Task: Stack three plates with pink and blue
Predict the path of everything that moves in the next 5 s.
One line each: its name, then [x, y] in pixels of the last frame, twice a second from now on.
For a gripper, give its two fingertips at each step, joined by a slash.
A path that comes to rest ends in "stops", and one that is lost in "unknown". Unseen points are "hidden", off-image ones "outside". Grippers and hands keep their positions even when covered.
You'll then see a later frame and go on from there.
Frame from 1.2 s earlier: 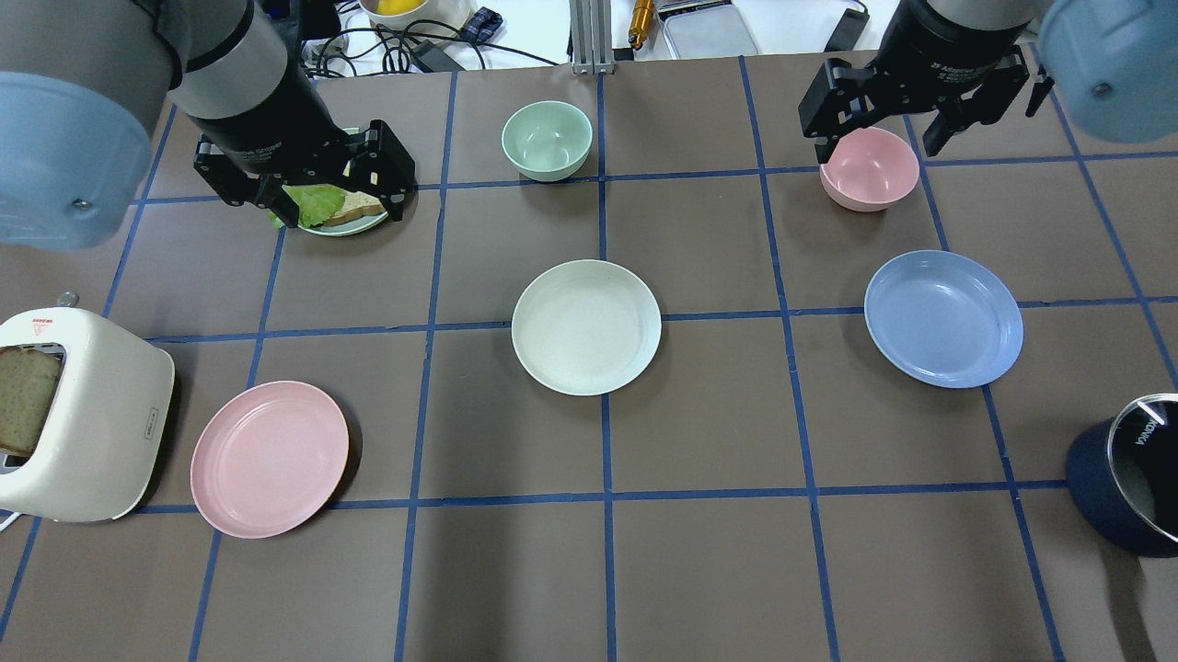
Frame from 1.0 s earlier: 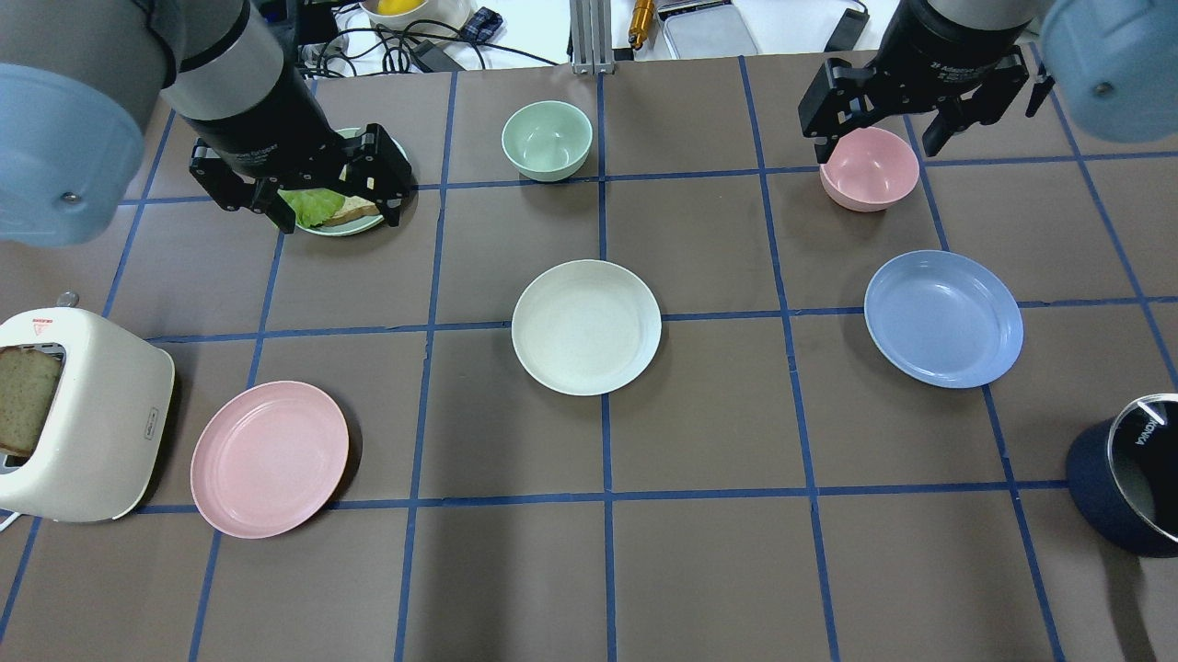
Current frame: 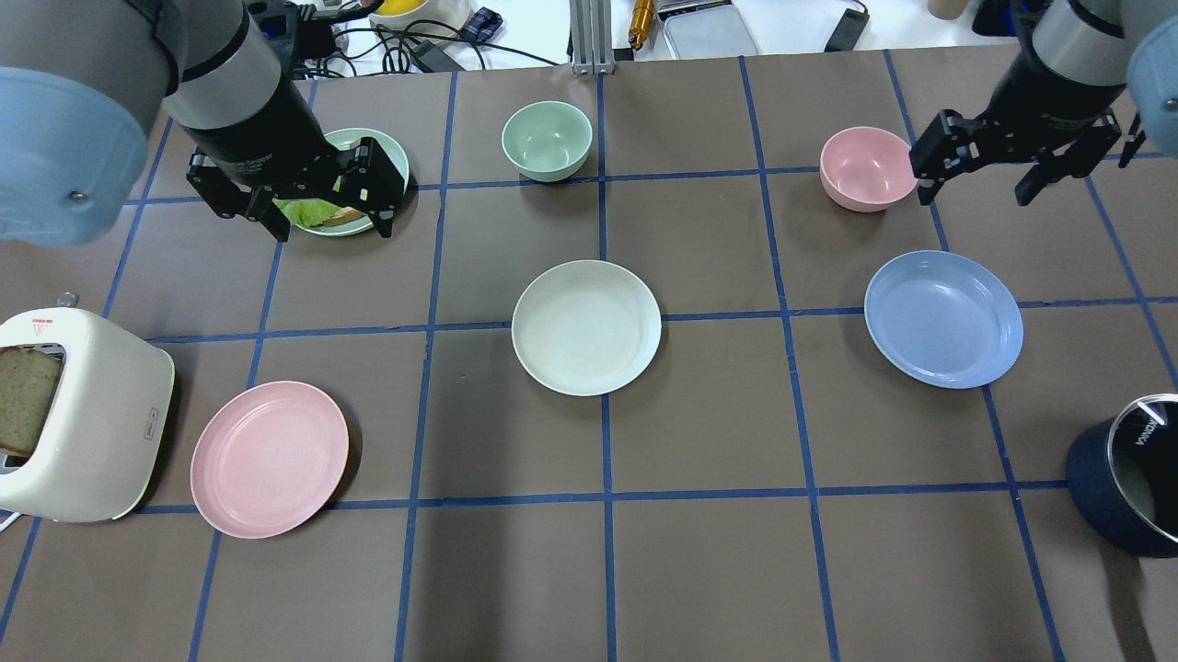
pink plate: [269, 458] [269, 458] [269, 458] [276, 441] [290, 411] [304, 380] [408, 336] [522, 297] [562, 306] [575, 315] [585, 324]
blue plate: [942, 318] [942, 318] [942, 318] [942, 319] [940, 319] [939, 320] [942, 316] [946, 311] [947, 299] [922, 286] [886, 274]
robot's left gripper: [293, 235]/[387, 230] [302, 305]/[385, 296] [292, 389]/[366, 384] [312, 420]/[375, 418] [346, 425]/[350, 425] [364, 375]/[368, 374] [459, 307]/[462, 306] [598, 265]/[601, 264] [631, 276]/[634, 275] [635, 273]/[640, 272] [605, 243]/[654, 233]
robot's right gripper: [923, 196]/[1013, 196] [980, 222]/[1055, 222] [997, 267]/[1055, 266] [994, 293]/[1043, 295] [990, 309]/[1029, 311] [993, 316]/[1021, 317] [1007, 317]/[1009, 317] [1019, 300]/[1021, 300] [1020, 292]/[1022, 292] [1006, 281]/[1008, 281] [966, 271]/[969, 271]

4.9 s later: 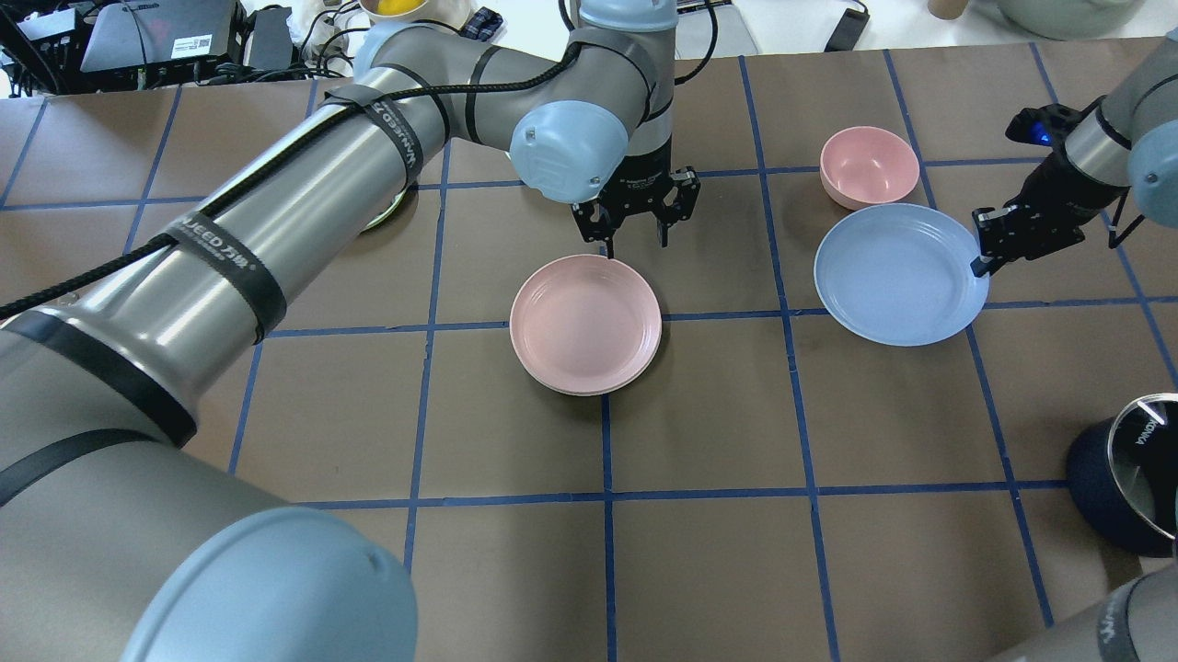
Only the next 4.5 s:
blue plate: [900, 274] [793, 276] [684, 279] [629, 290] [594, 304] [585, 322] stops
robot's left gripper: [612, 250]/[655, 240] [501, 191]/[582, 189] [377, 205]/[466, 208] [323, 214]/[414, 219] [310, 217]/[401, 221] stops
robot's right gripper: [976, 271]/[979, 272] [873, 281]/[876, 282] [740, 291]/[743, 292] [676, 306]/[679, 307] [669, 313]/[673, 314] [667, 289]/[713, 301] [717, 227]/[789, 236] [763, 192]/[849, 196] [795, 171]/[893, 161] [803, 170]/[901, 157]

